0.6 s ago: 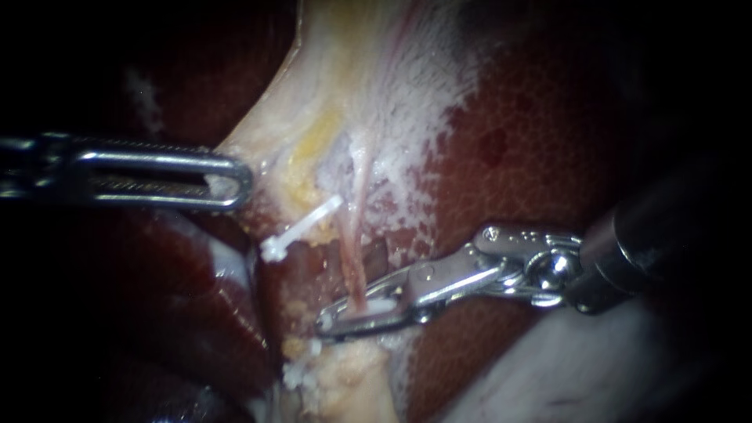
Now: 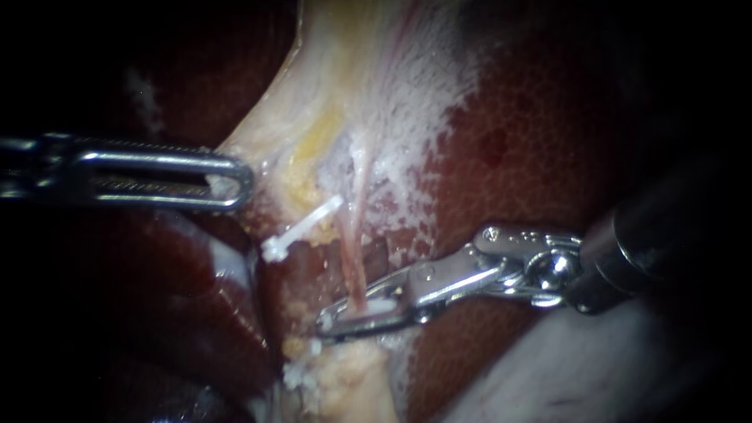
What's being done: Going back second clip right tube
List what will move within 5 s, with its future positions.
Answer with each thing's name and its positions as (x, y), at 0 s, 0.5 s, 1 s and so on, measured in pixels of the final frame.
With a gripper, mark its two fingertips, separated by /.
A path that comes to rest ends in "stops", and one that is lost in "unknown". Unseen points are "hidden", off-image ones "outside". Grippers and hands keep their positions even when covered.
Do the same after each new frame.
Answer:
white surgical clip: (358, 315) (360, 316) (362, 317) (363, 318) (366, 319) (368, 318) (370, 316) (374, 313) stops
pale yellow gallbladder tissue: (325, 121) (325, 121) (325, 121) (325, 121) (327, 123) (329, 123) (333, 121) (345, 117) (354, 114) (359, 112) (364, 111)
white surgical clip: (301, 229) (301, 229) (301, 229) (301, 229) (303, 232) (307, 231) (312, 229) (334, 224) (355, 222) (367, 221) (378, 220)
left gripper: (251, 180)/(250, 188) (251, 181)/(250, 189) (251, 181)/(250, 190) (251, 182)/(250, 190) (255, 185)/(254, 193) (259, 186)/(257, 194) (265, 184)/(264, 192) (287, 181)/(286, 189) (308, 182)/(307, 190) (322, 185)/(321, 193) (336, 188)/(334, 197)
right gripper: (320, 316)/(318, 333) (329, 301)/(330, 336) (339, 286)/(342, 339) (349, 271)/(354, 342) (402, 262)/(412, 341) (458, 235)/(472, 318) (472, 203)/(482, 289) stops

